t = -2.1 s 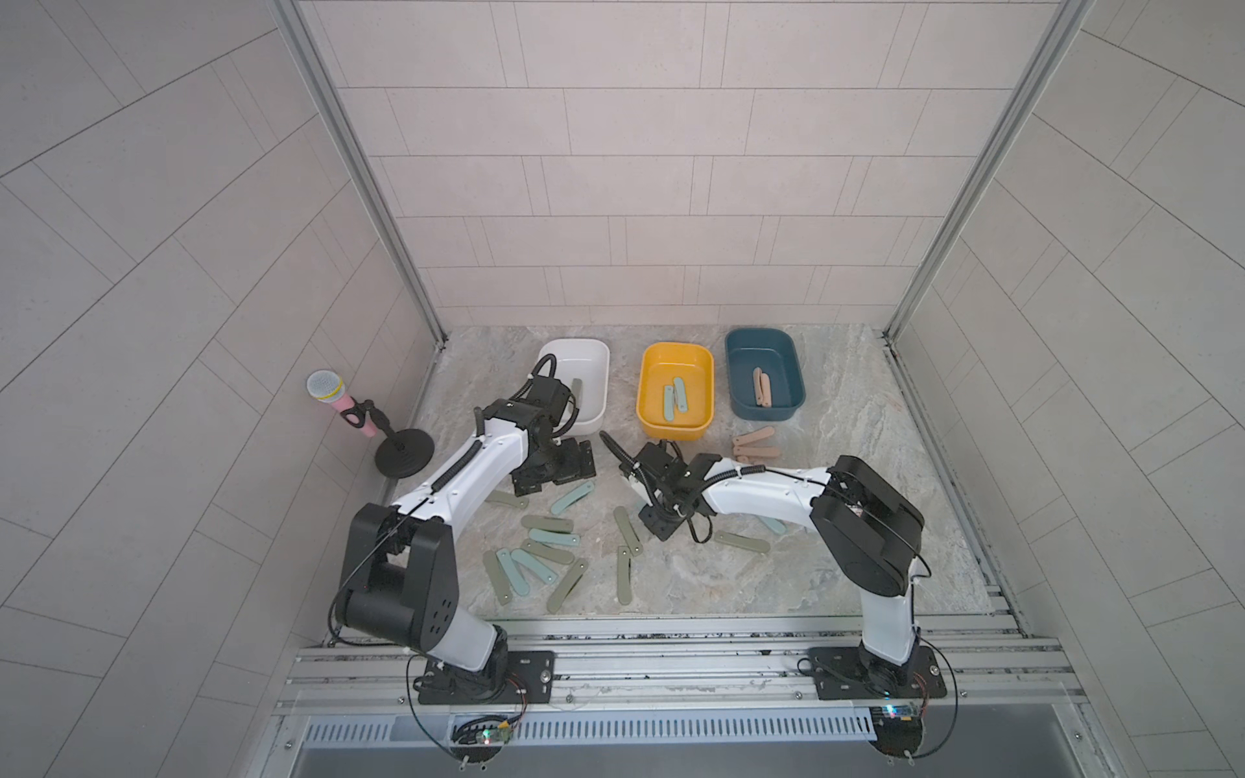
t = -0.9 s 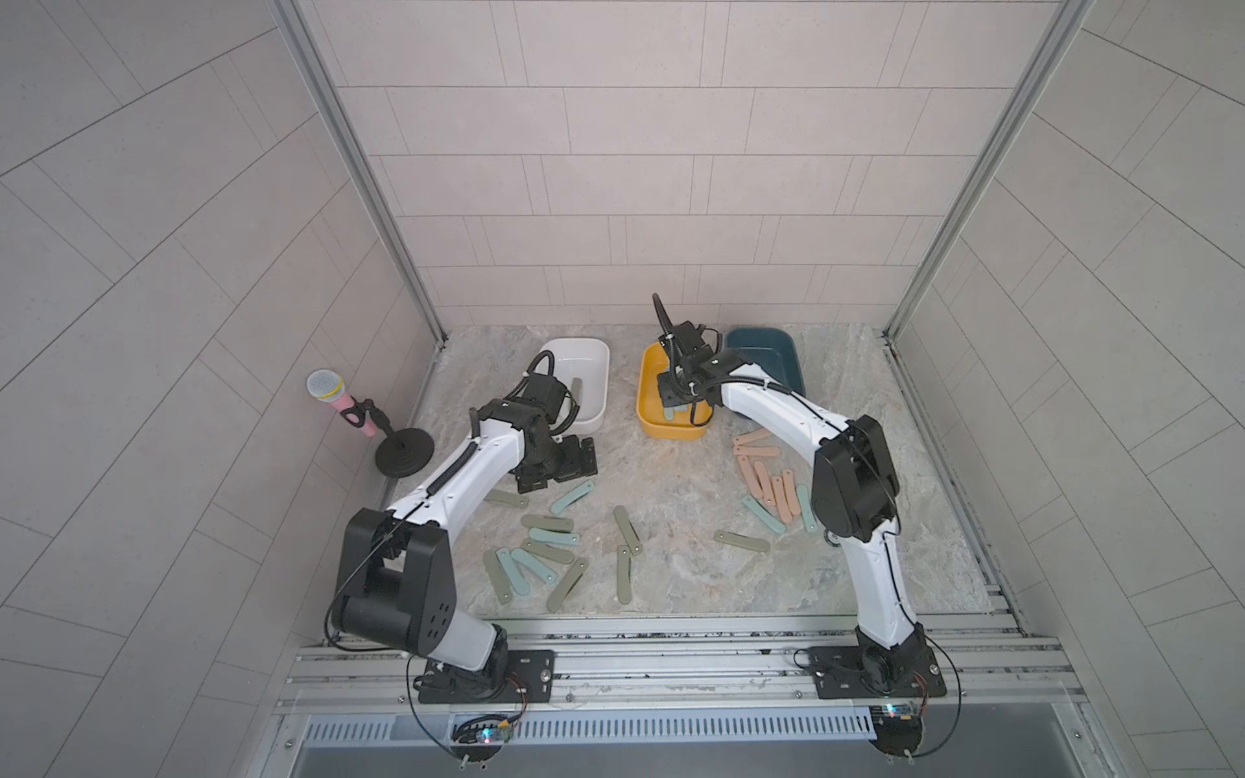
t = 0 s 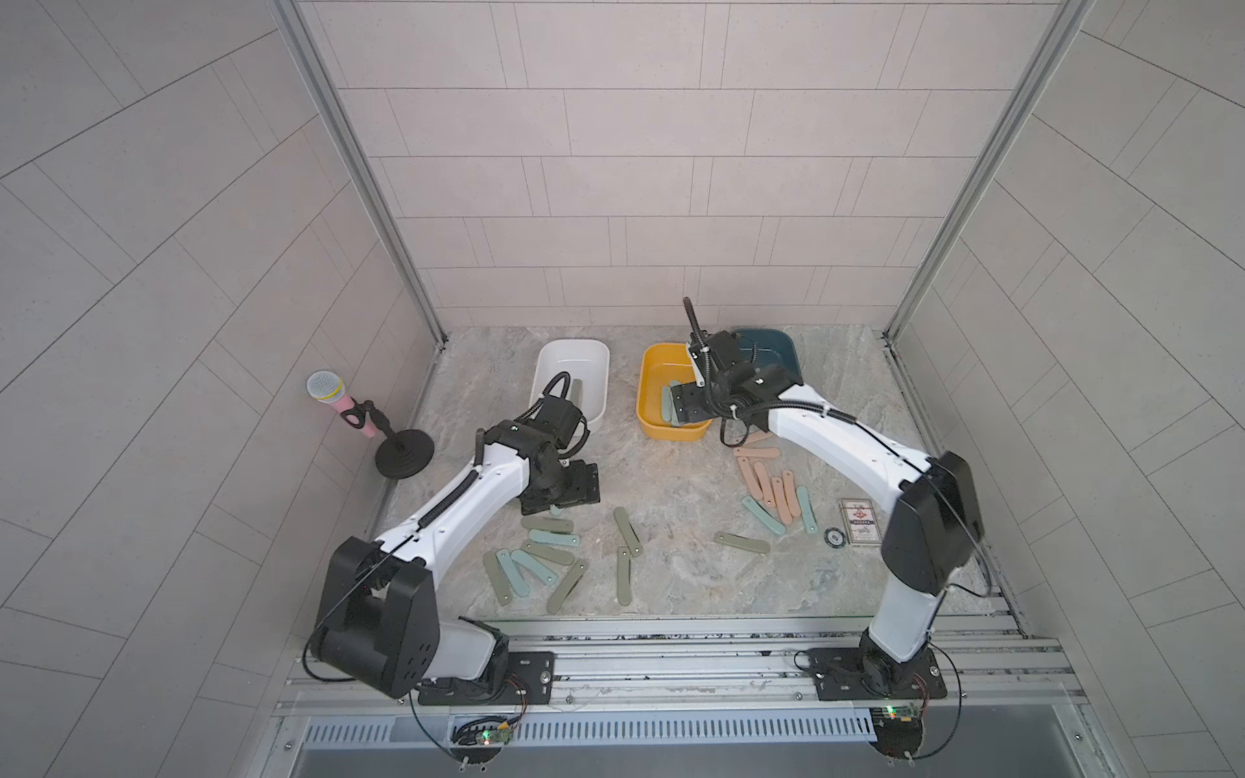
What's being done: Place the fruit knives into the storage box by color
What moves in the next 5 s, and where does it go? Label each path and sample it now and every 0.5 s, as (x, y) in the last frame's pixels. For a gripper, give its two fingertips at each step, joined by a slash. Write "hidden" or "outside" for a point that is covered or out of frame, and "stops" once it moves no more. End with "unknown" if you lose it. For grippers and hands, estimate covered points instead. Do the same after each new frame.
olive green fruit knife: (626, 529) (626, 529) (629, 523) (635, 517) (640, 512) (635, 518) (622, 530) (626, 523) (612, 461) (583, 390) (578, 397)
left gripper: (531, 506)/(589, 496) (574, 535)/(624, 531) (595, 523)/(640, 520) (604, 511)/(650, 512) (605, 504)/(657, 507) (598, 513)/(653, 515) (601, 518)/(635, 518) (612, 508)/(638, 508) (603, 449)/(623, 449) (574, 380)/(593, 380) (569, 391)/(590, 391)
right gripper: (677, 395)/(685, 418) (714, 469)/(722, 496) (722, 464)/(731, 493) (724, 462)/(733, 491) (724, 462)/(733, 491) (723, 467)/(733, 496) (723, 466)/(734, 495) (726, 464)/(737, 493) (722, 465)/(733, 494) (714, 471)/(726, 500) (706, 476)/(721, 505)

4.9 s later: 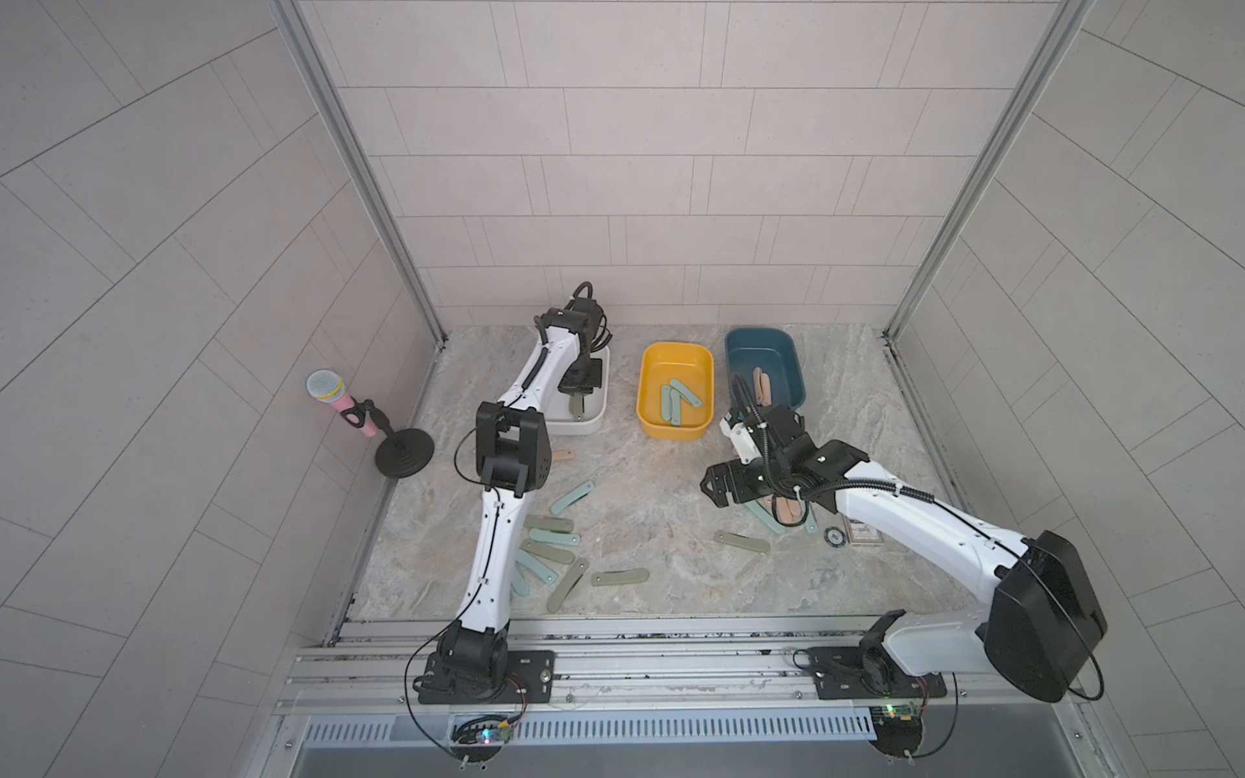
olive green fruit knife: (621, 578) (621, 578) (621, 578) (621, 578) (621, 578) (621, 578) (621, 578) (617, 545) (613, 537) stops
left gripper: (570, 389)/(589, 389) (566, 397)/(591, 397) (543, 397)/(605, 395) (531, 480)/(595, 477) (524, 511)/(590, 504) (519, 514)/(584, 502) (512, 506)/(576, 486) (502, 510)/(564, 480) (525, 523)/(588, 500) (543, 524)/(598, 512) (569, 518)/(614, 516)
right gripper: (706, 475)/(722, 504) (704, 480)/(720, 508) (700, 494)/(718, 521) (704, 548)/(724, 574) (672, 610)/(698, 635) (646, 623)/(675, 645) (634, 605)/(661, 624) (624, 543)/(646, 564) (621, 517)/(638, 543) (645, 499)/(661, 525) (674, 493)/(690, 520)

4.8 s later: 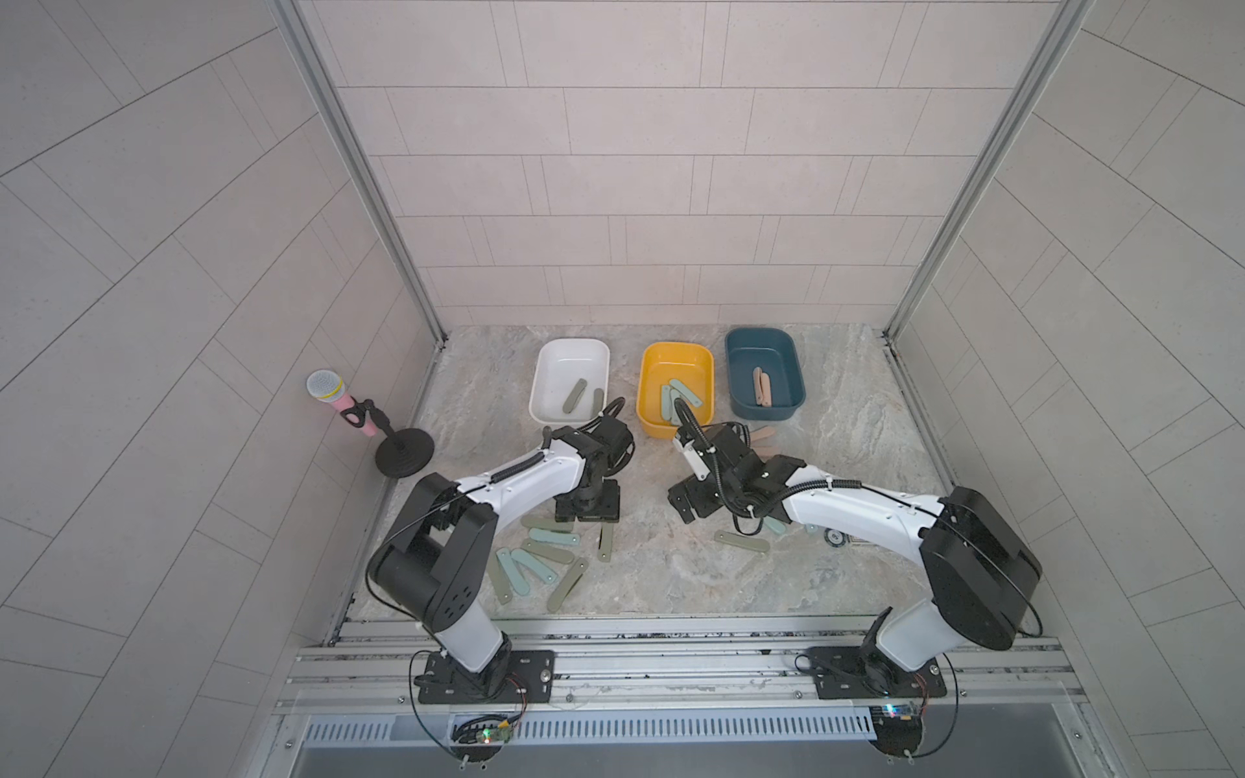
olive green fruit knife: (605, 535) (606, 535) (606, 535) (604, 520) (587, 449) (574, 392) (576, 395) hidden (576, 395) stops
left gripper: (564, 517)/(613, 515) (576, 519)/(616, 518) (588, 520)/(619, 520) (594, 507)/(616, 507) (581, 436)/(601, 436) (570, 380)/(591, 380) (559, 387)/(607, 390) (569, 456)/(634, 462) (576, 521)/(642, 527) (588, 543)/(654, 548) (578, 552)/(644, 558)
right gripper: (673, 492)/(689, 519) (675, 494)/(691, 522) (678, 497)/(693, 524) (679, 496)/(694, 523) (679, 486)/(693, 513) (682, 479)/(695, 506) (700, 485)/(712, 514) (737, 498)/(747, 529) (747, 517)/(755, 548) (741, 541)/(751, 572) (714, 560)/(731, 591)

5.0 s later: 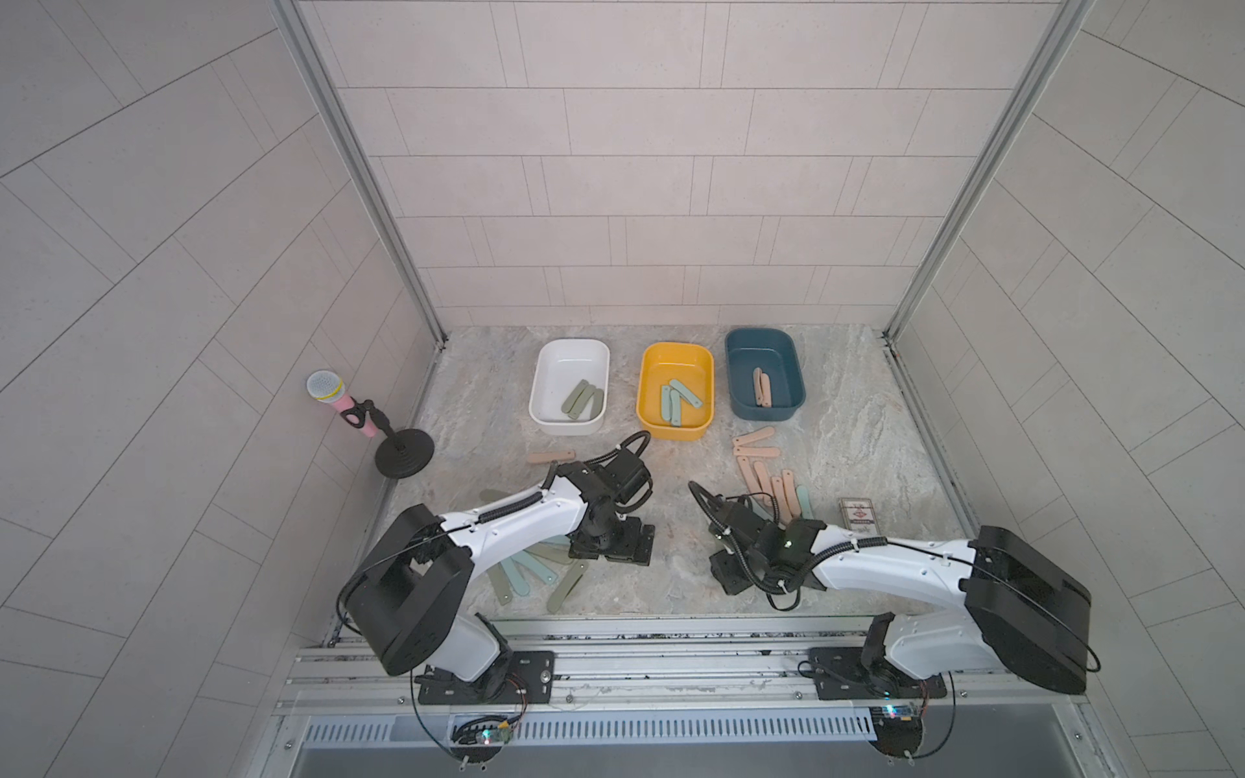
olive green fruit knife: (735, 543) hidden hidden hidden hidden hidden hidden hidden hidden (581, 404) (580, 408)
left gripper: (578, 552)/(644, 558) (637, 541)/(695, 564) (670, 541)/(715, 567) (674, 542)/(712, 567) (677, 538)/(715, 563) (680, 534)/(717, 560) (685, 533)/(717, 553) (660, 499)/(685, 511) (600, 426)/(621, 429) (570, 395)/(598, 395) (552, 404)/(610, 404)
right gripper: (714, 560)/(731, 591) (760, 537)/(772, 568) (777, 529)/(787, 560) (776, 531)/(786, 562) (778, 529)/(788, 560) (780, 528)/(789, 559) (780, 526)/(790, 557) (770, 518)/(779, 548) (744, 494)/(753, 522) (733, 472)/(743, 501) (753, 491)/(763, 518)

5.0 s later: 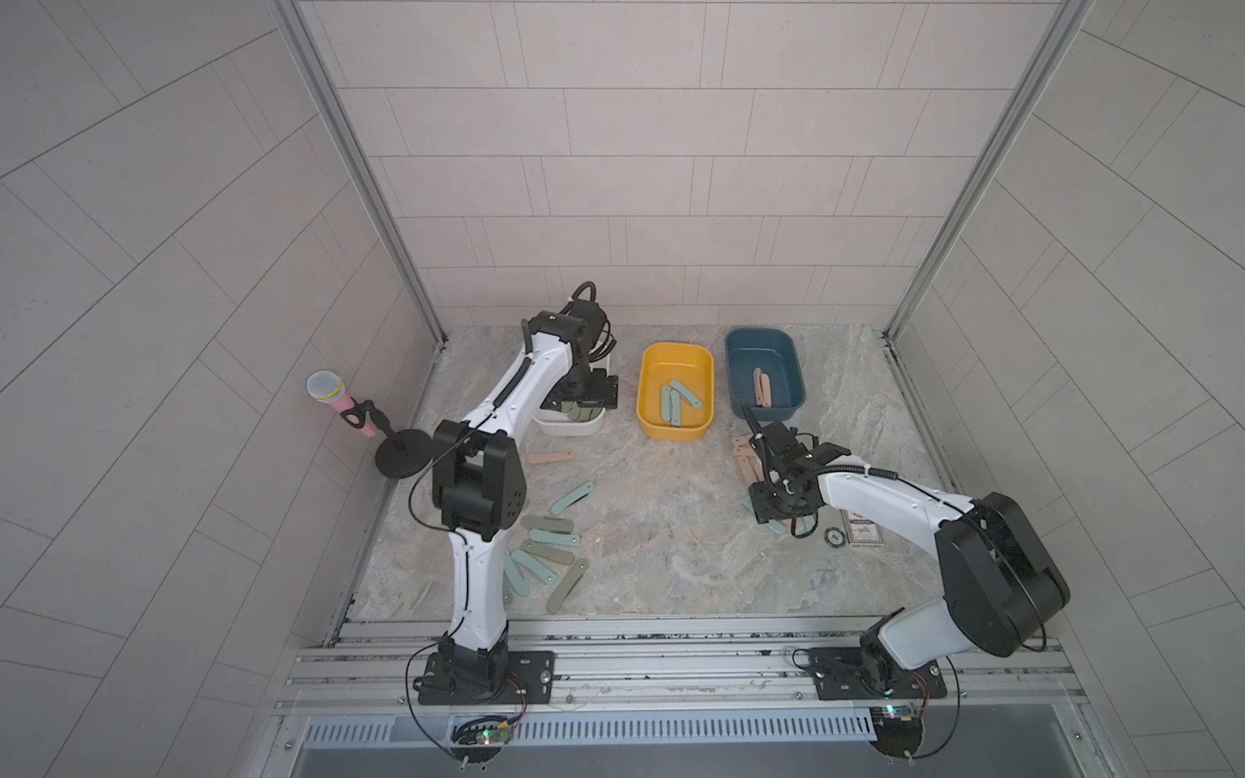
mint green fruit knife: (766, 517) hidden hidden hidden (669, 403) (667, 403) (666, 403) (665, 403) (665, 403) hidden hidden
mint green fruit knife: (570, 498) (570, 498) (570, 498) (570, 498) (570, 498) (570, 498) (570, 498) (569, 500) (597, 460) (646, 431) (666, 424)
left gripper: (551, 405)/(611, 405) (556, 436)/(619, 434) (555, 440)/(618, 437) (554, 444)/(616, 440) (552, 445)/(614, 440) (544, 461)/(606, 459) (538, 486)/(593, 490) (546, 498)/(581, 503) (584, 458)/(607, 462) (637, 425)/(657, 429) (651, 416)/(680, 422)
right gripper: (755, 492)/(765, 519) (751, 504)/(763, 529) (748, 511)/(758, 533) (742, 512)/(750, 532) (697, 437)/(705, 455) (674, 401)/(682, 423) (683, 409)/(691, 433) (693, 412)/(701, 439) (735, 432)/(742, 459) (760, 448)/(765, 476) (756, 456)/(760, 485)

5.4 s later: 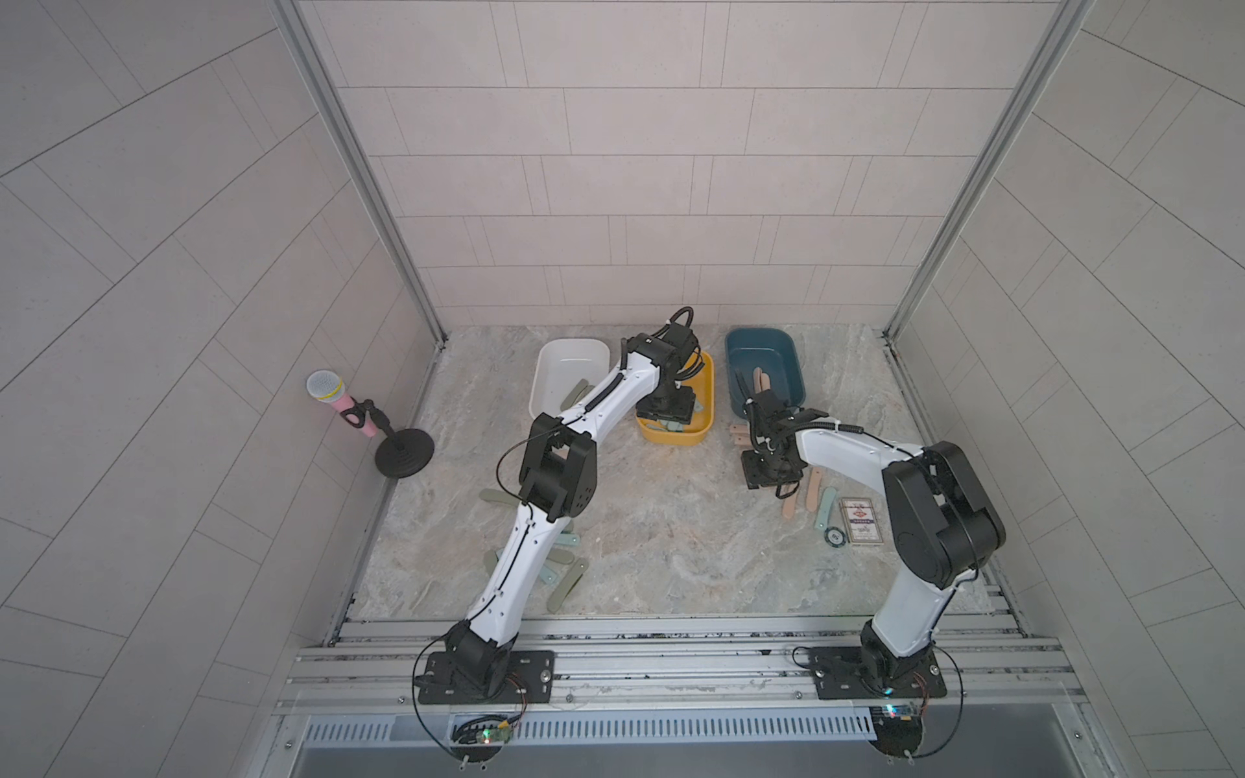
pink fruit knife: hidden hidden hidden (786, 471) (786, 471) (786, 471) (786, 471) (786, 471) (786, 469) (784, 463) (782, 442)
left gripper: (644, 414)/(685, 420) (624, 426)/(677, 434) (622, 423)/(678, 431) (619, 421)/(679, 428) (621, 419)/(684, 426) (619, 442)/(682, 450) (615, 471)/(677, 480) (615, 469)/(678, 479) (618, 464)/(680, 473) (621, 453)/(683, 463) (622, 447)/(685, 457)
right gripper: (747, 459)/(755, 486) (747, 467)/(757, 484) (748, 430)/(759, 445) (749, 393)/(762, 405) (755, 380)/(766, 398) (764, 410)/(770, 435) (773, 453)/(788, 472) (772, 458)/(797, 463) (777, 454)/(797, 458) (776, 447)/(796, 451) (776, 426)/(794, 430)

